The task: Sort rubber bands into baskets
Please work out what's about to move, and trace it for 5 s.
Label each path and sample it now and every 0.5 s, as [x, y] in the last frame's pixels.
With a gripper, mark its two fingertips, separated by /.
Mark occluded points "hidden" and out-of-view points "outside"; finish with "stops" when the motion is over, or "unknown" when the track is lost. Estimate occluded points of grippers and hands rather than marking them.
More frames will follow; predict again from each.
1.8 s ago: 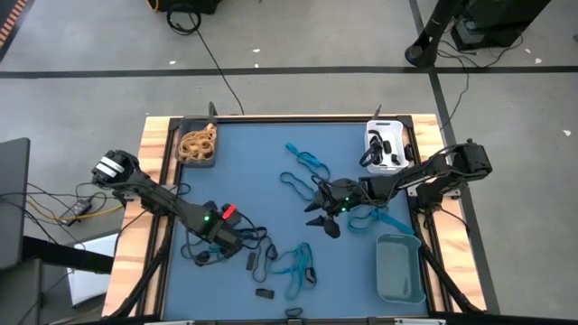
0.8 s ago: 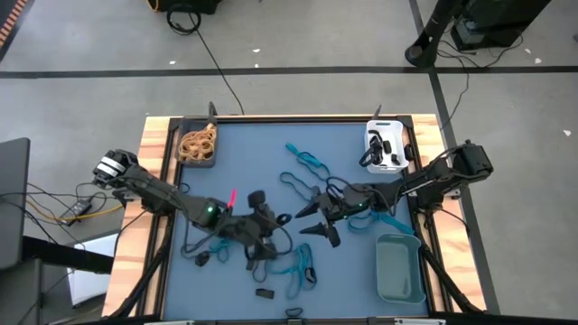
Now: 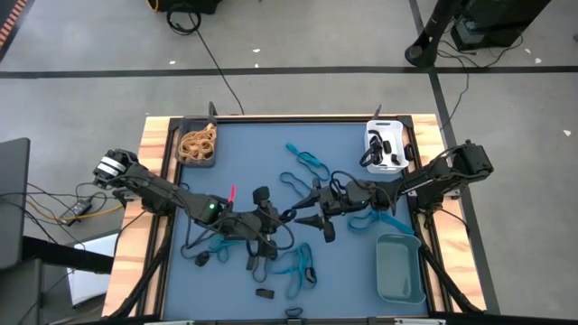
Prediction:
short wide black rubber band: [288, 215] [285, 217] [300, 182] hidden hidden hidden hidden hidden hidden hidden hidden
robot's left gripper: [290, 219]/[290, 219] [291, 218]/[291, 218] [286, 197]/[289, 204] [278, 189]/[281, 198] [277, 184]/[280, 192] [275, 182]/[278, 190] stops
robot's right gripper: [294, 220]/[292, 208] [292, 216]/[291, 211] [303, 181]/[303, 181] [362, 153]/[362, 153] [379, 156]/[382, 155] [371, 160]/[385, 154] [359, 175]/[366, 163] [357, 171]/[361, 159] [359, 166]/[362, 160] [366, 154]/[366, 154] [395, 149]/[397, 148]

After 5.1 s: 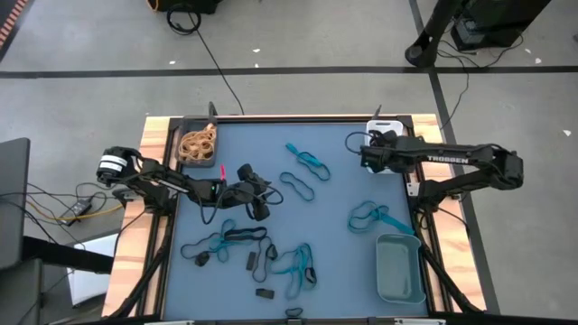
robot's left gripper: [272, 184]/[275, 192] [273, 179]/[277, 187] [276, 168]/[282, 175] [276, 167]/[282, 174] [265, 182]/[269, 189] [247, 212]/[249, 220] [265, 226]/[266, 234] [261, 234]/[261, 238] [264, 235]/[264, 235] [265, 234]/[266, 241] [264, 232]/[266, 240]
robot's right gripper: [395, 151]/[400, 150] [366, 146]/[382, 141] [359, 135]/[373, 129] [358, 146]/[370, 139] [342, 159]/[352, 150] [316, 192]/[322, 182] [312, 213]/[315, 202] [313, 214]/[315, 203] [312, 215]/[315, 204] [314, 220]/[317, 209] [314, 220]/[317, 209]

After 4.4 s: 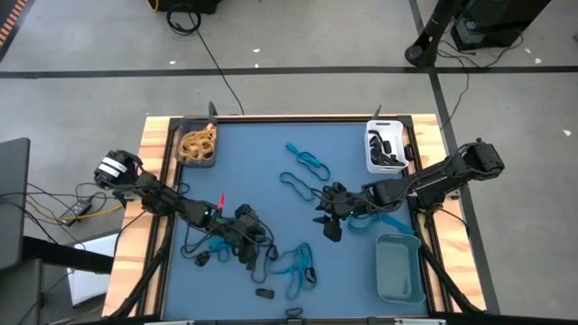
long wide black rubber band: [246, 234] [246, 234] [246, 234] [246, 234] [246, 234] [246, 234] [248, 229] [267, 221] [286, 213] [299, 205] [310, 199]
robot's left gripper: [265, 235]/[266, 241] [264, 233]/[266, 241] [263, 233]/[265, 242] [257, 222]/[260, 231] [255, 223]/[257, 228] [254, 225]/[255, 230] [255, 226]/[256, 229] [278, 215]/[278, 215] [286, 208]/[286, 208] [287, 206]/[287, 207] [280, 206]/[282, 211]
robot's right gripper: [314, 220]/[317, 209] [314, 220]/[317, 209] [317, 215]/[319, 204] [318, 211]/[321, 201] [318, 211]/[320, 200] [315, 206]/[317, 197] [309, 198]/[309, 197] [300, 210]/[300, 204] [297, 218]/[297, 200] [293, 206]/[293, 204] [308, 191]/[308, 191]

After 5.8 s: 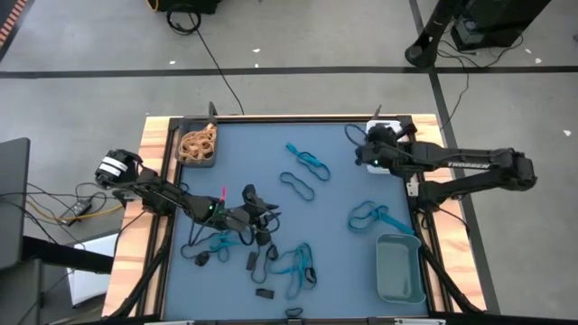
robot's left gripper: [279, 207]/[281, 213] [276, 208]/[278, 213] [279, 202]/[281, 206] [279, 201]/[281, 205] [279, 202]/[281, 205] [279, 202]/[280, 205] [279, 211]/[280, 214] [247, 224]/[249, 227] [223, 235]/[224, 237] [206, 241]/[208, 244] [206, 243]/[206, 243]
robot's right gripper: [378, 126]/[378, 126] [385, 130]/[389, 128] [384, 135]/[394, 124] [391, 130]/[399, 122] [396, 127]/[400, 123] [387, 139]/[391, 135] [353, 160]/[361, 152] [338, 182]/[343, 174] [323, 204]/[326, 196] [319, 210]/[321, 203] [318, 210]/[320, 204]

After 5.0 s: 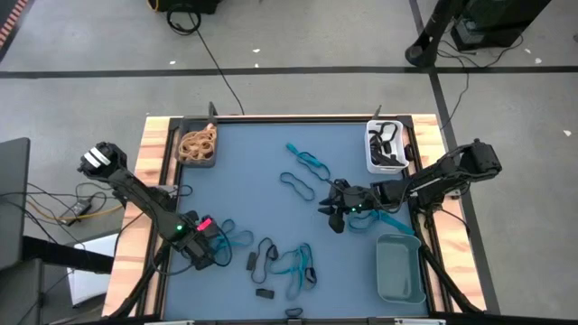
long thin black rubber band: [201, 246] [201, 246] [201, 246] [206, 244] [227, 233] [256, 224] [278, 215] stops
robot's left gripper: [206, 243]/[206, 243] [220, 229]/[220, 230] [208, 235]/[210, 241] [203, 236]/[205, 241] [223, 226]/[223, 226] [263, 214]/[263, 215] [280, 211]/[281, 212] stops
robot's right gripper: [318, 210]/[320, 204] [310, 218]/[310, 214] [307, 222]/[308, 218] [308, 225]/[308, 221] [305, 225]/[305, 221] [294, 234]/[292, 225] [284, 227]/[283, 213] [285, 223]/[285, 214] [287, 222]/[287, 213] [287, 217]/[288, 204] [286, 220]/[288, 202]

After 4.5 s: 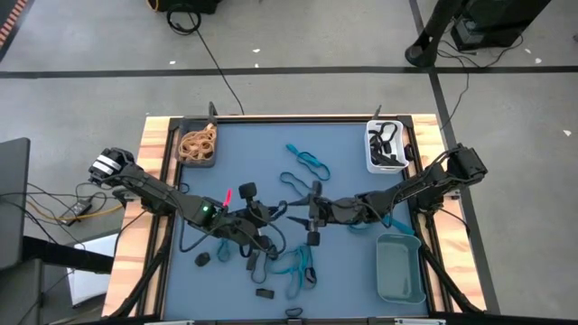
long thin black rubber band: [277, 214] [279, 214] [281, 213] hidden hidden hidden hidden hidden hidden hidden [386, 152]
robot's left gripper: [278, 208]/[278, 209] [278, 208]/[278, 209] [280, 206]/[280, 207] [269, 200]/[272, 209] [265, 200]/[270, 209] [261, 201]/[265, 209] [253, 210]/[256, 219] [224, 229]/[229, 237] [204, 250]/[208, 258] [198, 253]/[202, 260] [211, 254]/[211, 254]
robot's right gripper: [287, 217]/[288, 204] [286, 220]/[288, 202] [286, 217]/[286, 217] [311, 180]/[311, 180] [369, 136]/[370, 135] [384, 137]/[385, 137] [378, 144]/[387, 138] [358, 155]/[369, 147] [342, 176]/[349, 167] [341, 186]/[346, 177] [331, 195]/[333, 189]

